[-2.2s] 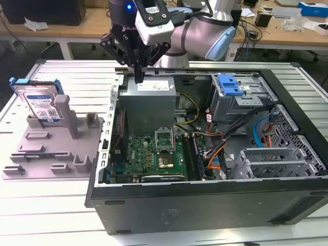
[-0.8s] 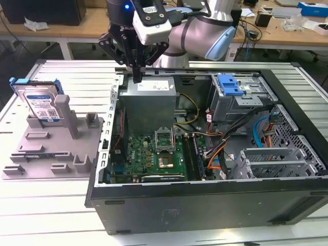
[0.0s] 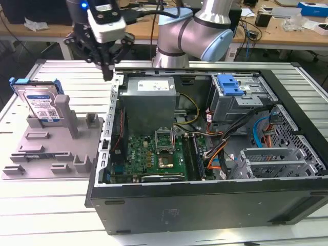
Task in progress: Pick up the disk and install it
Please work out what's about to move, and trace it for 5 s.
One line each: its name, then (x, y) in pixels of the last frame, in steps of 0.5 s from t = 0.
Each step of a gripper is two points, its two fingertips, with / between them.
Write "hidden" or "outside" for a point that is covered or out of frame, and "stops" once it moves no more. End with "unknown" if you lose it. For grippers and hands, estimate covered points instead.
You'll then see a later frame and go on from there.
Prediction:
gripper: (108, 87)/(108, 87) (92, 88)/(91, 88) (83, 87)/(83, 87) (72, 86)/(71, 86) (61, 84)/(61, 84) (48, 82)/(48, 82) (41, 80)/(41, 80) (36, 78)/(35, 78) stops

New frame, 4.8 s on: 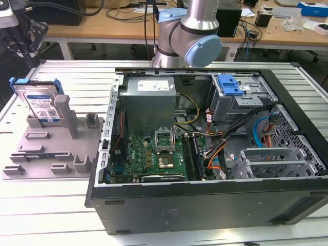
gripper: (35, 78)/(34, 78) (34, 78)/(34, 78) (33, 79)/(32, 79) (32, 79)/(32, 79) (32, 80)/(32, 80) (32, 81)/(32, 81) (35, 80)/(29, 82) (38, 78)/(25, 84) stops

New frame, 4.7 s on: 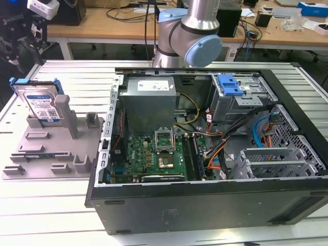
gripper: (39, 77)/(26, 85) (39, 77)/(27, 86) (39, 77)/(29, 87) (39, 78)/(30, 88) (38, 79)/(32, 88) (38, 79)/(32, 88) (31, 79)/(24, 89) (29, 79)/(23, 89) (28, 79)/(22, 89) (27, 80)/(21, 90) (26, 81)/(19, 91)

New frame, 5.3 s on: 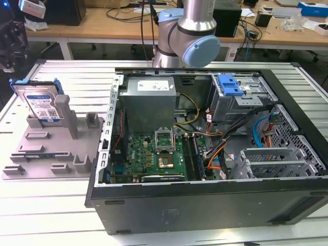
gripper: (26, 83)/(20, 93) (26, 85)/(20, 95) (27, 87)/(21, 97) (27, 88)/(21, 98) (27, 89)/(21, 99) (28, 91)/(22, 101) (28, 92)/(23, 102) (28, 93)/(23, 103) (29, 93)/(24, 104) (30, 95)/(25, 105) (30, 96)/(25, 106)

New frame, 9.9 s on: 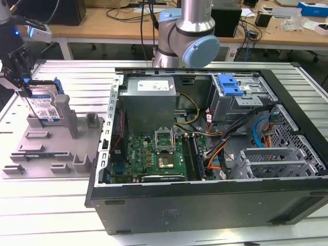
hard disk in blue caddy: (43, 102) (43, 102) (43, 102) (43, 102) (42, 101) (41, 98) (39, 92) (35, 86) (31, 77) (25, 64) (20, 51)
gripper: (32, 102)/(29, 109) (32, 102)/(29, 109) (32, 102)/(29, 109) (32, 102)/(29, 109) (32, 102)/(29, 109) (31, 99)/(27, 106) (27, 93)/(23, 100) (23, 86)/(19, 93) (17, 76)/(13, 83) (10, 64)/(5, 71) (2, 51)/outside

